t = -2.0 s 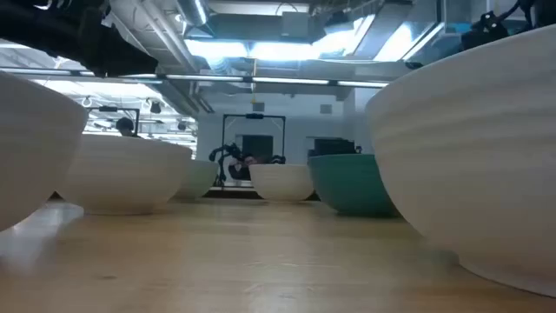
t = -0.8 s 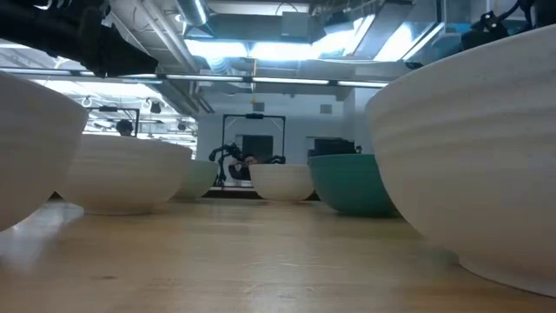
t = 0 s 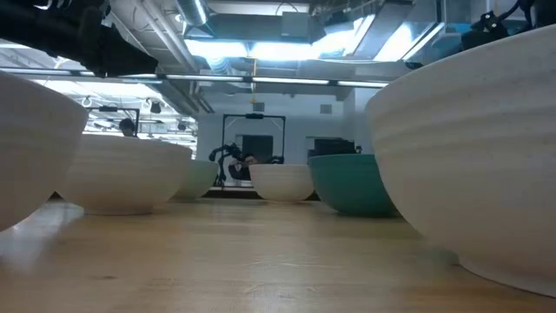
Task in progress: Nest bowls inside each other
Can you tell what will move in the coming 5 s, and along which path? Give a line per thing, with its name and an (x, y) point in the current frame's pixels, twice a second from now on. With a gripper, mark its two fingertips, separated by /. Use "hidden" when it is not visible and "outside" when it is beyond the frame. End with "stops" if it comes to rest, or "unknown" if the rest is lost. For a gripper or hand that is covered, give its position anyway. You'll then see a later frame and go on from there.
robot's right gripper: (418, 82)/(422, 87) (418, 79)/(422, 85) (418, 32)/(422, 39) (422, 16)/(424, 28) (407, 32)/(408, 44) (434, 83)/(434, 91) (452, 128)/(444, 132) (443, 153)/(431, 152) (435, 167)/(423, 164) (426, 168)/(423, 167) (428, 165)/(428, 165)

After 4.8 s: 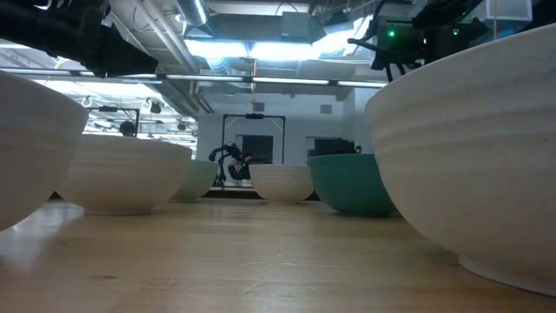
bright turquoise bowl: hidden (403, 156) (388, 146) (373, 136) (367, 156) (365, 160) stops
robot's left gripper: (156, 71)/(158, 65) (156, 71)/(158, 65) (157, 70)/(158, 65) (157, 71)/(158, 65) (157, 71)/(158, 65) (157, 71)/(158, 65) (157, 71)/(158, 65) (157, 71)/(158, 65) (157, 71)/(158, 65) (156, 70)/(159, 64) (168, 95)/(170, 93)
robot's right gripper: (425, 168)/(424, 168) (407, 142)/(407, 142) (387, 80)/(387, 80) (387, 114)/(387, 114) (377, 118)/(374, 120) (355, 74)/(345, 84) (360, 46)/(358, 54) (372, 56)/(373, 63) (372, 78)/(375, 82) stops

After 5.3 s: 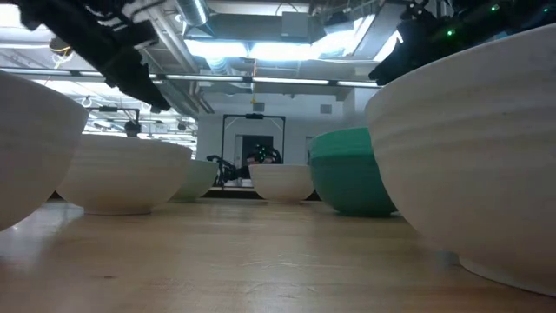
dark teal bowl: (365, 185) (365, 185) (365, 185) (365, 185) (365, 185) (365, 185) (364, 185) (355, 183) (352, 184) stops
bright turquoise bowl: (365, 160) (365, 160) (365, 160) (365, 160) (365, 160) (365, 160) (364, 160) (354, 159) (351, 160) stops
pale green bowl: (185, 180) (185, 180) (182, 180) (183, 164) (203, 126) (275, 47) (337, 85) (346, 125) (349, 141) (349, 148) (349, 150)
robot's left gripper: (168, 108)/(170, 109) (168, 147)/(166, 150) (161, 169)/(158, 175) (160, 175)/(160, 175) (215, 111)/(215, 111) (275, 20)/(275, 20) (347, 57)/(347, 57) (357, 104)/(357, 104) (365, 110)/(367, 107) (379, 100)/(386, 89) (365, 25)/(370, 9)
robot's right gripper: (370, 76)/(376, 81) (369, 76)/(375, 81) (369, 76)/(375, 81) (369, 76)/(375, 81) (369, 76)/(375, 81) (370, 76)/(376, 81) (375, 87)/(381, 92) (378, 92)/(383, 95) (378, 92)/(383, 95) (377, 89)/(381, 93) (382, 50)/(380, 61)

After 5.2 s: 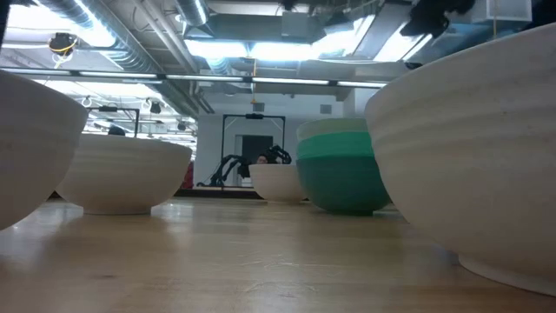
off-white ribbed bowl: (513, 161) (513, 161) (513, 161) (513, 161) (513, 161) (513, 161) (509, 156) (492, 128) (403, 54) (344, 54) (345, 80)
robot's left gripper: outside (255, 5)/outside (221, 18)/outside (206, 14)/outside (196, 22)/outside (193, 31)/(174, 5) (192, 32)/(173, 7) (192, 32)/(173, 7) (187, 40)/(168, 15) (187, 41)/(167, 16) (191, 45)/(174, 23)
robot's right gripper: (409, 19)/(400, 35) (445, 5)/(425, 35) outside/(428, 28) (474, 70)/(446, 96) (471, 95)/(446, 119) (483, 136)/(457, 152) (467, 148)/(462, 151) (452, 148)/(452, 148) (378, 75)/(378, 75) (328, 54)/(328, 54) (338, 86)/(338, 86)

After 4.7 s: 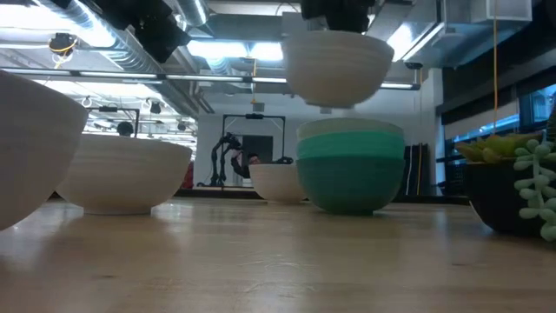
off-white ribbed bowl: (337, 69) (350, 87) (357, 119) (356, 142) stops
robot's left gripper: (187, 41)/(167, 16) (191, 45)/(175, 23) (198, 47)/(186, 28) (198, 48)/(186, 29) (204, 55)/(197, 43) (208, 53)/(203, 41) (242, 82)/(243, 76) (268, 130)/(266, 132) (267, 152)/(263, 159) (273, 149)/(269, 157) (270, 164)/(266, 172)
robot's right gripper: (333, 70)/(333, 70) (343, 92)/(343, 92) (349, 120)/(349, 120) (350, 121)/(349, 125) (333, 69)/(331, 79) (373, 28)/(371, 39) (385, 40)/(382, 50) (385, 39)/(382, 50) (386, 39)/(382, 50) (386, 39)/(382, 50) (388, 44)/(385, 55)

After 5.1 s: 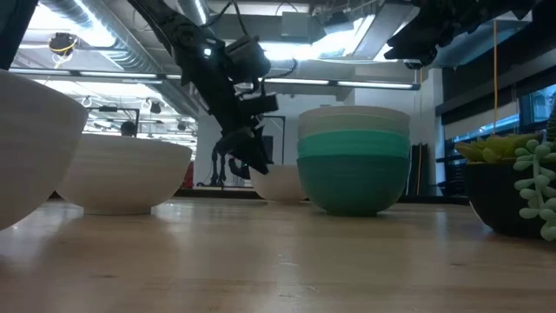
off-white ribbed bowl: (281, 183) (268, 178) (259, 167) (299, 74) (325, 51) (335, 78) (346, 95) (357, 106) (356, 119) stops
robot's left gripper: (269, 166)/(266, 173) (267, 172)/(266, 174) (267, 161)/(267, 161) (306, 54)/(306, 54) (328, 17)/(328, 17) (343, 59)/(343, 59) (360, 96)/(360, 96) (370, 77)/(371, 75) (371, 76)/(373, 65) (358, 1)/outside outside
robot's right gripper: (388, 44)/(385, 55) (388, 45)/(385, 55) (388, 44)/(385, 55) (388, 45)/(385, 55) (389, 46)/(386, 56) (392, 50)/(389, 61) (392, 52)/(389, 63) (396, 58)/(393, 69) (396, 58)/(393, 69) (396, 58)/(393, 68) (399, 53)/(395, 63)

